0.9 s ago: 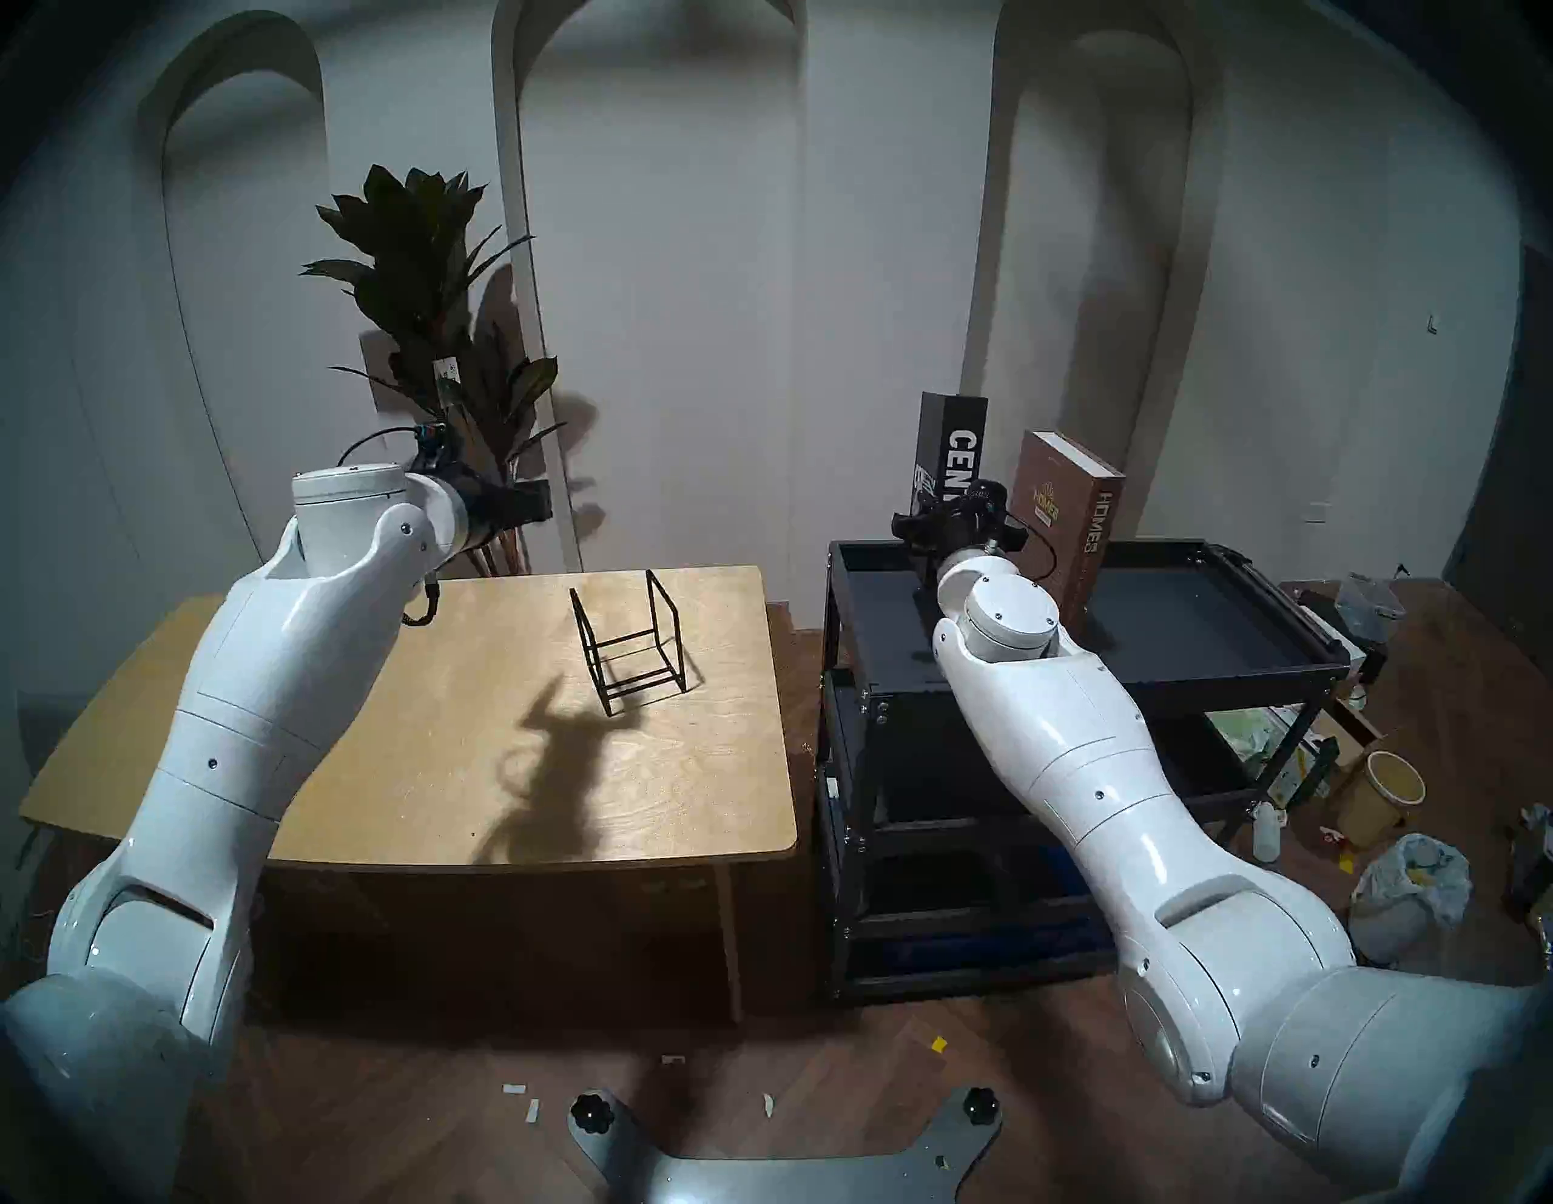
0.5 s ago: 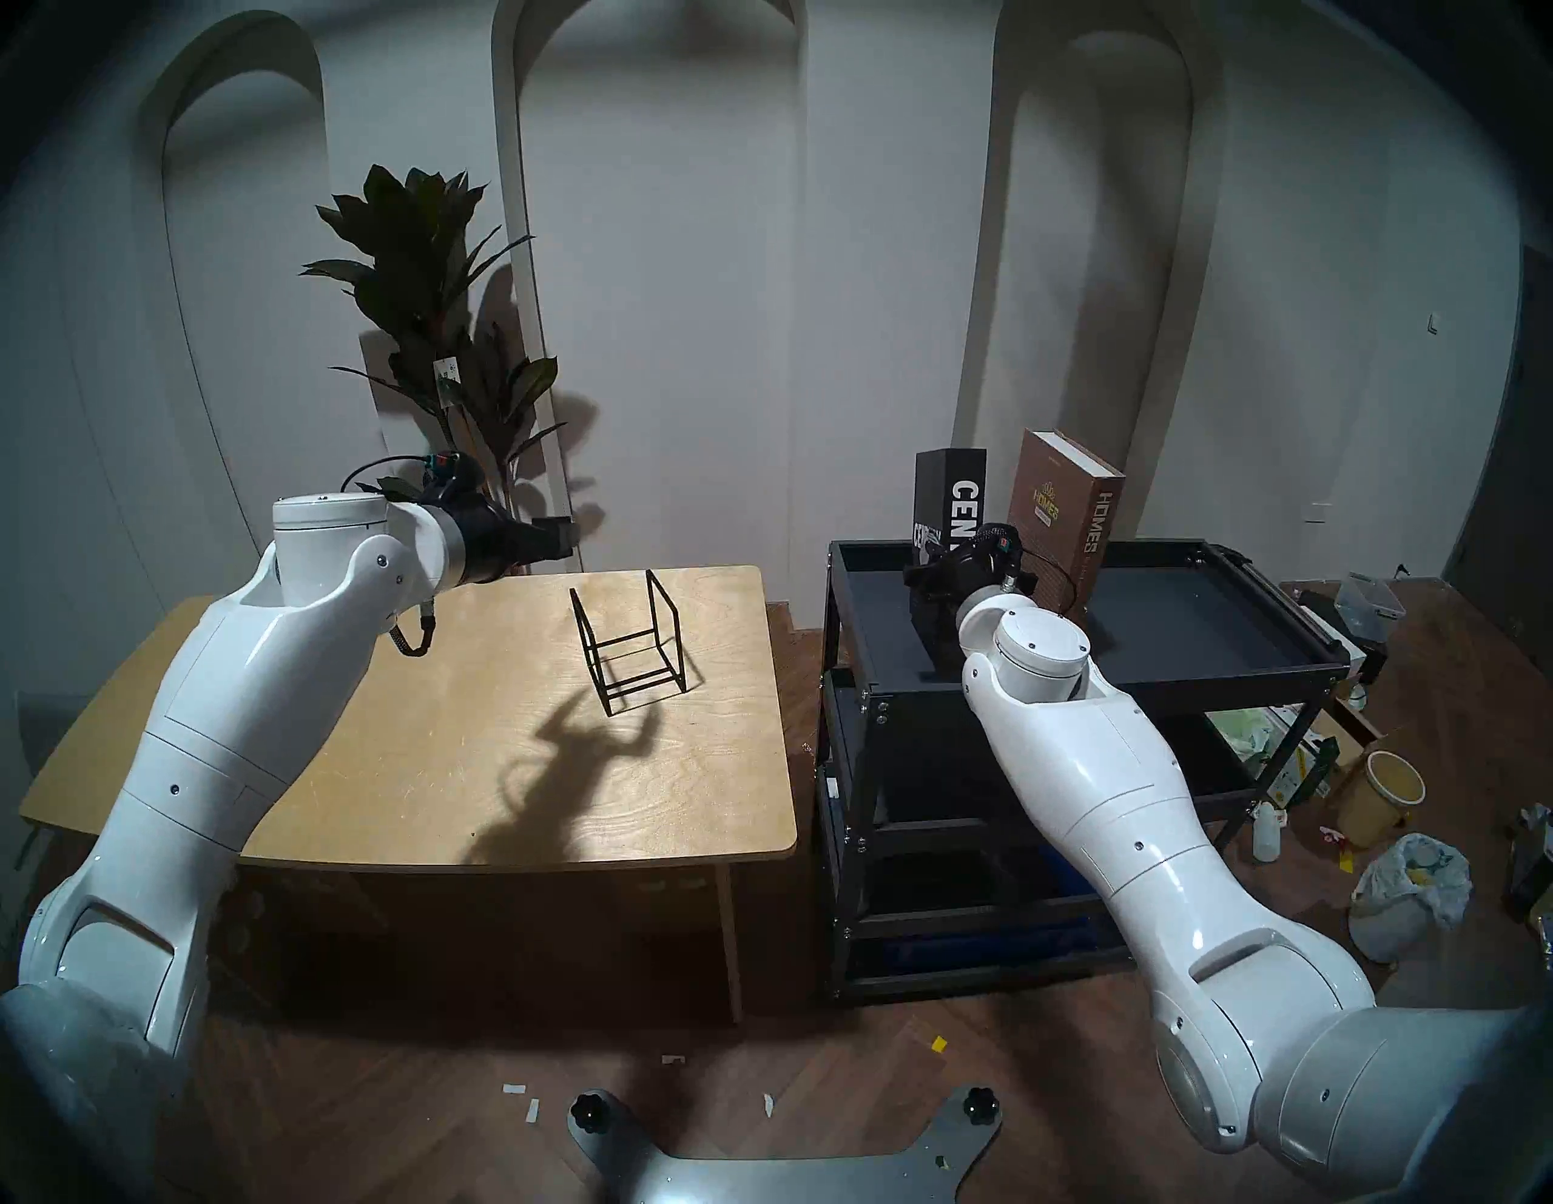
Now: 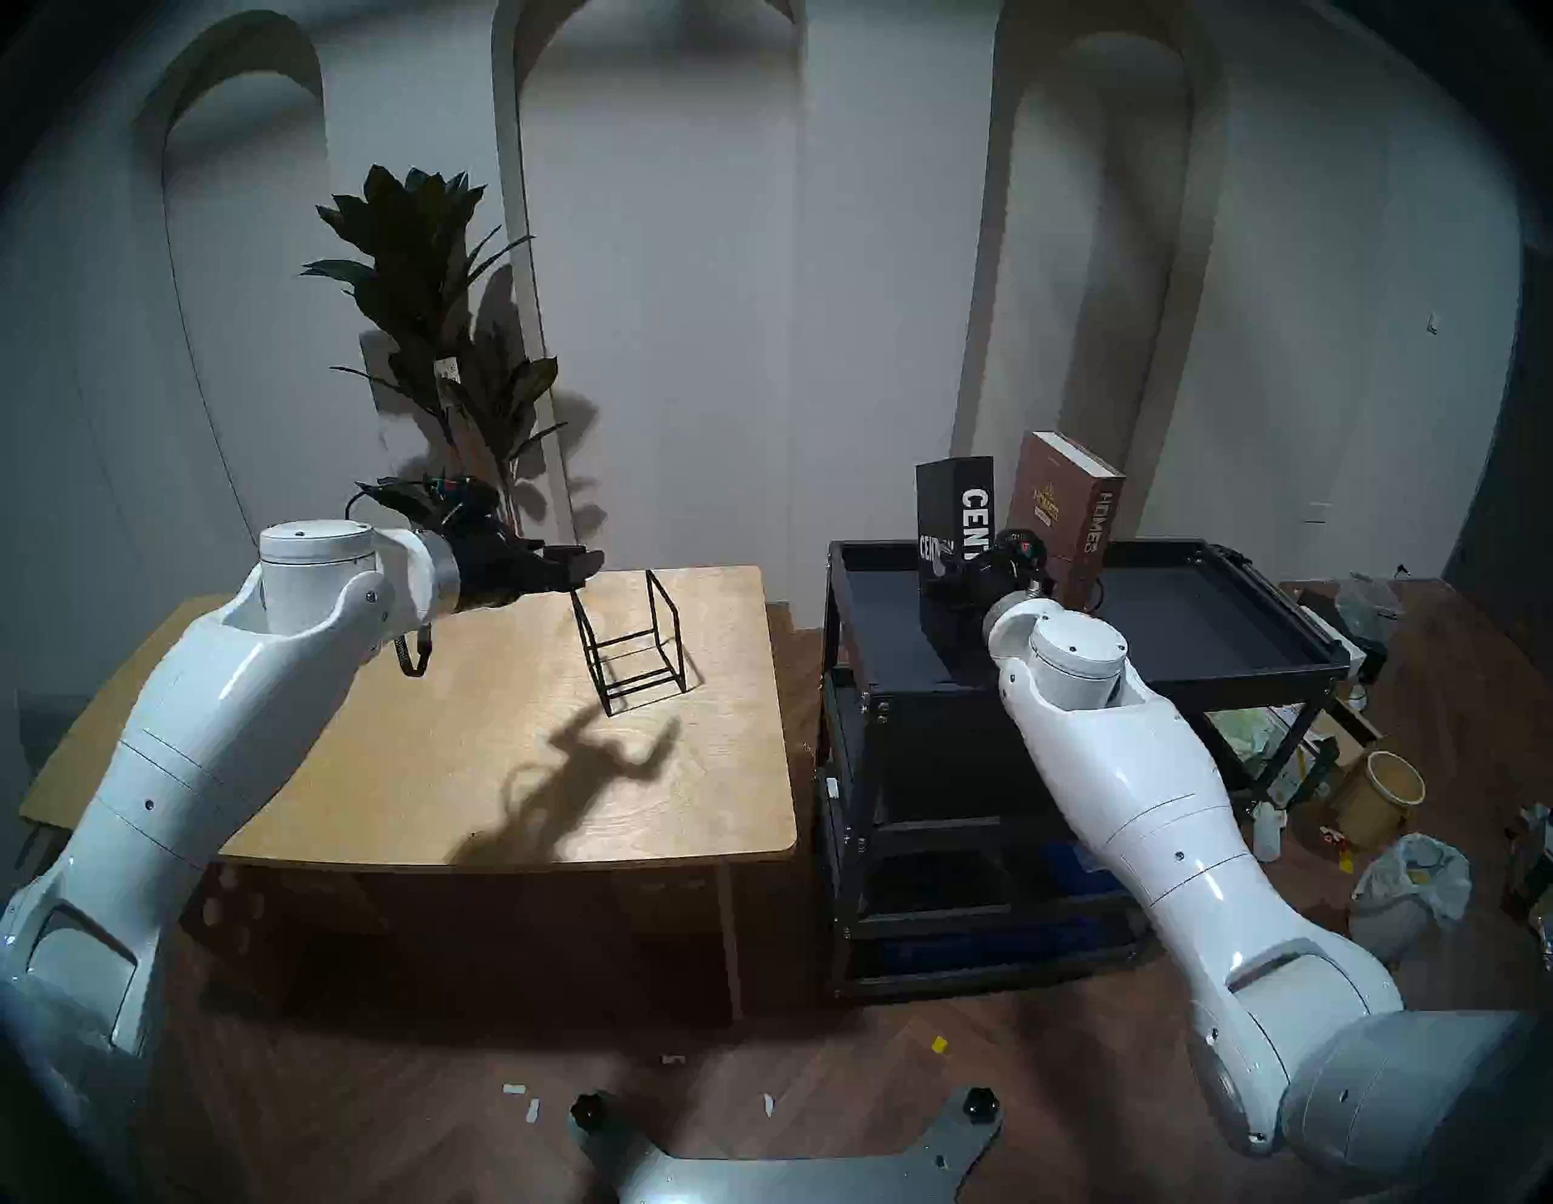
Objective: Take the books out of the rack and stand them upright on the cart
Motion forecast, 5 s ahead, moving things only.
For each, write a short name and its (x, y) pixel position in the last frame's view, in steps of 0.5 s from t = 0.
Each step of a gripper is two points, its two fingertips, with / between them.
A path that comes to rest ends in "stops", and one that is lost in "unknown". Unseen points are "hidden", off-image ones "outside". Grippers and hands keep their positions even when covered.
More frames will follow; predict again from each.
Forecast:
robot's left gripper: (537, 545)/(593, 556) (539, 554)/(593, 567) (532, 574)/(587, 587) (540, 578)/(595, 591) (544, 580)/(599, 593) (542, 579)/(597, 593) (539, 580)/(595, 593) (539, 579)/(596, 592) (526, 556)/(587, 566) (503, 525)/(569, 531) (477, 541)/(546, 545)
robot's right gripper: (960, 544)/(929, 544) (955, 540)/(925, 540) (954, 537)/(924, 539) (971, 544)/(941, 545) (970, 553)/(941, 553) (966, 556)/(935, 558) (979, 572)/(932, 574) (992, 564)/(936, 564) (996, 566)/(937, 564) (1009, 572)/(948, 567) (974, 582)/(910, 576)

